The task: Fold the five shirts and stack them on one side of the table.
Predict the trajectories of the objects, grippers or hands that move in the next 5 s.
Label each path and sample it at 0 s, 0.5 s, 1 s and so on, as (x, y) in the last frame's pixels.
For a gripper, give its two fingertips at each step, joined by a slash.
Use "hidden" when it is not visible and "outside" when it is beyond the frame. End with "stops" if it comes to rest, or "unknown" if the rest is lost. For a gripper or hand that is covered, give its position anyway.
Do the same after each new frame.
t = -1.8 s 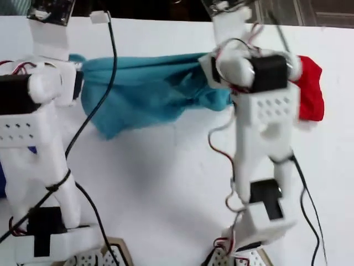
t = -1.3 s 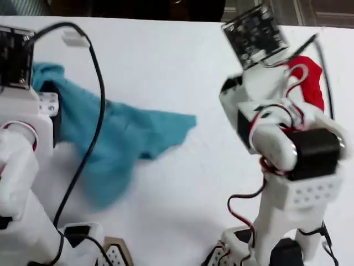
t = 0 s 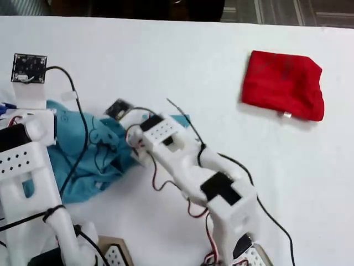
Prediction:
teal printed shirt: (91, 149) (112, 144) (165, 123) (176, 115) (178, 124) (177, 124) (174, 123) stops
left gripper: (49, 126)/(44, 125) (64, 116)/(59, 115) (90, 111)/(85, 109) (84, 103)/(78, 100) (91, 106)/(85, 103) (96, 105)/(91, 103) (100, 103)/(95, 101) stops
right gripper: (132, 156)/(137, 151) (185, 114)/(189, 111) (237, 85)/(241, 81) (258, 85)/(264, 81) (254, 86)/(260, 82) (238, 87)/(244, 83) (220, 89)/(227, 84) (191, 119)/(204, 111) (173, 167)/(187, 156) (169, 187)/(181, 177) (165, 180)/(170, 175)

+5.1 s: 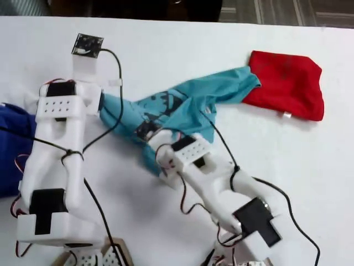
teal printed shirt: (175, 122) (175, 118) (185, 116) (191, 124) (193, 132) (193, 132) (193, 132) (193, 131) (189, 123) (185, 114) (180, 105)
left gripper: (102, 103)/(97, 101) (101, 117)/(97, 116) (105, 140)/(101, 139) (123, 154)/(116, 150) (134, 156)/(115, 146) (146, 194)/(130, 182) (146, 200)/(137, 195) (140, 183)/(134, 179) (111, 156)/(106, 154) (77, 128)/(71, 127) (44, 100)/(36, 100)
right gripper: (164, 178)/(168, 174) (187, 151)/(191, 147) (233, 138)/(238, 135) (248, 149)/(253, 146) (269, 156)/(274, 154) (262, 158)/(268, 154) (261, 158)/(267, 155) (257, 153)/(263, 150) (269, 126)/(278, 119) (285, 95)/(299, 82) (302, 64)/(320, 45)

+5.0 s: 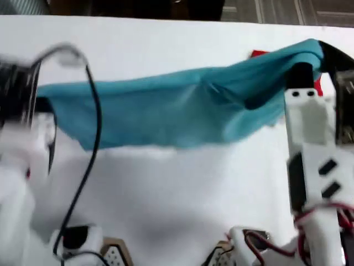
teal printed shirt: (180, 105) (183, 147) (186, 155) (182, 152) (173, 142) (165, 132) (163, 137) (163, 142) (163, 149) (164, 153) (165, 155)
left gripper: (44, 100)/(36, 100) (21, 119)/(6, 108) (27, 118)/(10, 107) (42, 107)/(27, 99) (62, 91)/(52, 86) (83, 75)/(77, 74) (88, 93)/(83, 92) (85, 104)/(80, 103) (78, 122)/(74, 120) (77, 153)/(73, 150) (81, 164)/(76, 161)
right gripper: (302, 64)/(320, 45) (341, 105)/(353, 95) (339, 116)/(353, 104) (315, 107)/(327, 98) (275, 86)/(284, 80) (235, 66)/(241, 63) (224, 74)/(229, 72) (225, 82)/(230, 80) (221, 106)/(226, 103) (220, 155)/(225, 152) (224, 175)/(229, 172)

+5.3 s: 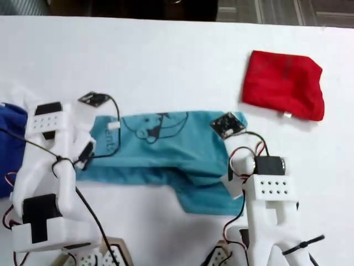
teal printed shirt: (165, 156) (165, 156) (165, 156) (165, 157) (165, 157) (165, 157) (165, 157) (167, 153) (168, 151) (168, 150) (167, 146)
left gripper: (84, 168)/(79, 165) (85, 177)/(80, 174) (91, 173)/(78, 167) (96, 156)/(77, 147) (91, 148)/(81, 142) (89, 142)/(83, 138) (90, 130)/(84, 127) (90, 121)/(84, 119) (86, 117)/(80, 114) (88, 133)/(82, 130) (85, 128)/(79, 126)
right gripper: (226, 182)/(231, 180) (226, 184)/(231, 181) (226, 184)/(231, 181) (231, 182)/(238, 180) (252, 170)/(264, 170) (260, 149)/(274, 149) (227, 134)/(239, 131) (215, 116)/(223, 113) (213, 102)/(222, 99) (208, 115)/(220, 110) (206, 136)/(214, 133)

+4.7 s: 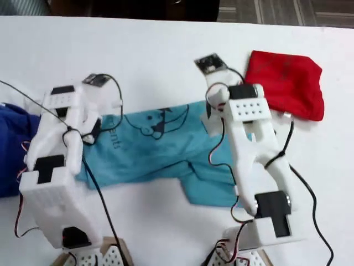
left gripper: (92, 144)/(85, 141) (80, 120)/(75, 118) (75, 118)/(67, 115) (87, 158)/(67, 151) (96, 175)/(75, 170) (85, 165)/(79, 163) (85, 170)/(76, 167) (85, 164)/(70, 158) (88, 152)/(69, 145) (98, 159)/(87, 156) (98, 164)/(91, 162)
right gripper: (206, 125)/(218, 120) (206, 140)/(212, 136) (207, 137)/(213, 134) (208, 134)/(214, 130) (210, 137)/(216, 134) (210, 137)/(216, 134) (209, 139)/(215, 136) (200, 159)/(206, 155) (188, 185)/(194, 181) (189, 187)/(195, 183) (191, 181)/(197, 177)

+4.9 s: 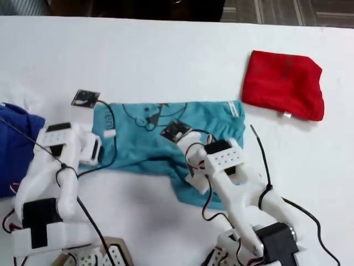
teal printed shirt: (165, 146) (165, 146) (165, 146) (165, 147) (165, 147) (165, 147) (165, 147) (165, 147) (164, 146) (162, 141) (159, 137)
right gripper: (190, 182)/(196, 178) (194, 180)/(200, 175) (197, 179)/(204, 174) (201, 183)/(209, 177) (203, 190)/(212, 184) (200, 202)/(209, 195) (198, 208)/(210, 200) (191, 209)/(200, 203) (190, 198)/(195, 193) (198, 169)/(204, 165) (207, 140)/(212, 137)

